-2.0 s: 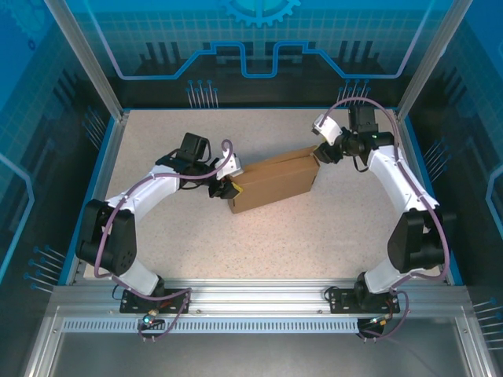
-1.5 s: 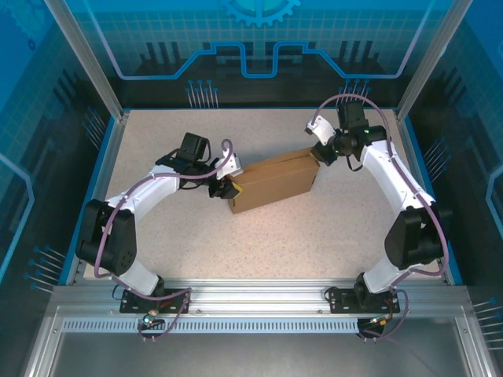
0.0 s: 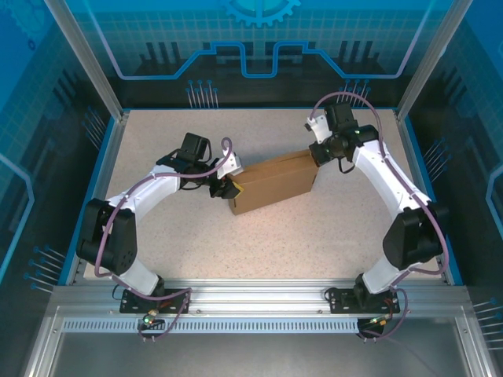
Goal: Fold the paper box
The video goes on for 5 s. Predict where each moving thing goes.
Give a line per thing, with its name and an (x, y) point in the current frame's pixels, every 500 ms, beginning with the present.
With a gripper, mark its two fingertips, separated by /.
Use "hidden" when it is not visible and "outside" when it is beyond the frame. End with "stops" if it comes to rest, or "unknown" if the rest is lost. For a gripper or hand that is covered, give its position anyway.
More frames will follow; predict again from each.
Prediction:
robot's left gripper: (239, 179)/(242, 190) (240, 179)/(242, 189) (239, 177)/(242, 190) (236, 168)/(243, 187) (220, 164)/(234, 174) (222, 175)/(228, 178) (224, 177)/(226, 178) (228, 174)/(228, 174) stops

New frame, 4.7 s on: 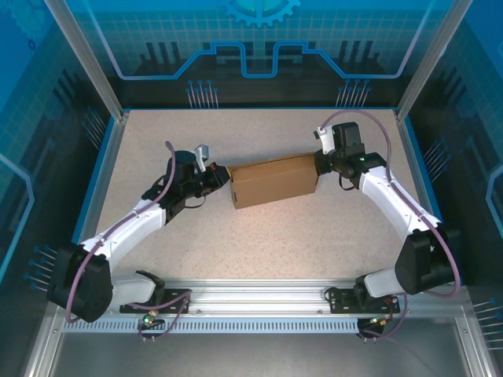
robot's left gripper: (230, 174)/(230, 174) (230, 174)/(230, 174) (228, 176)/(228, 176) (228, 175)/(229, 175) (226, 178)/(226, 178) (225, 181)/(229, 180) (217, 181)/(230, 178) (222, 174)/(234, 168) (226, 178)/(235, 174) stops
robot's right gripper: (319, 157)/(319, 157) (319, 157)/(319, 157) (319, 157)/(319, 157) (318, 157)/(318, 157) (317, 158)/(317, 158) (319, 162)/(319, 162) (320, 162)/(320, 162) (320, 162)/(320, 162) (318, 164)/(321, 164) (318, 169)/(332, 164) (318, 155)/(334, 155)

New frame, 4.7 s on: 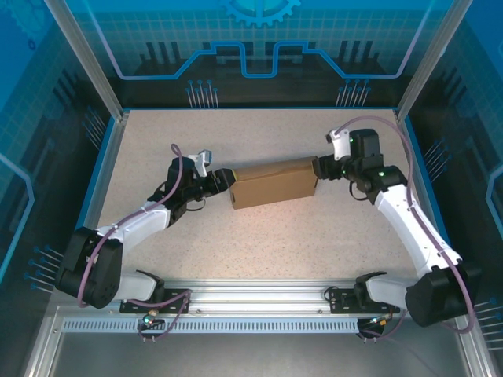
brown cardboard box: (274, 182) (275, 183) (277, 183) (277, 184) (277, 183) (276, 165) (272, 143) (270, 152) (271, 171) (273, 177) (273, 177)
robot's left gripper: (227, 180)/(236, 176) (227, 180)/(236, 176) (228, 179)/(237, 176) (231, 179)/(238, 176) (231, 178)/(239, 175) (230, 160)/(237, 156) (228, 133)/(236, 128) (228, 148)/(237, 143) (231, 186)/(242, 182) (226, 186)/(241, 184) (191, 167)/(217, 167)
robot's right gripper: (317, 162)/(334, 157) (313, 159)/(325, 160) (313, 163)/(323, 164) (311, 165)/(321, 166) (310, 163)/(320, 164) (307, 144)/(318, 147) (303, 123)/(313, 127) (301, 145)/(313, 147) (301, 181)/(313, 183) (312, 176)/(330, 176) (338, 164)/(367, 163)

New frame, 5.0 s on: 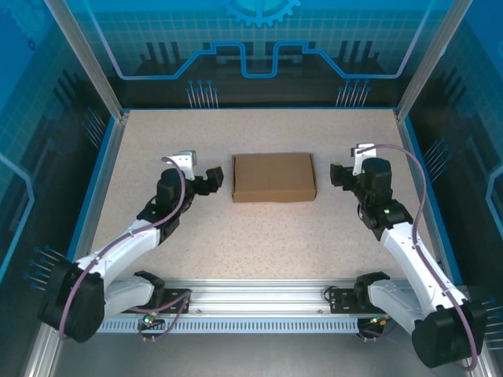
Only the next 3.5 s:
robot's left gripper: (192, 167)/(217, 167) (151, 175)/(179, 168) (161, 176)/(188, 174) (166, 175)/(191, 175) stops
robot's right gripper: (338, 164)/(366, 163) (343, 181)/(372, 183) (334, 180)/(363, 179) (327, 180)/(354, 178) stops

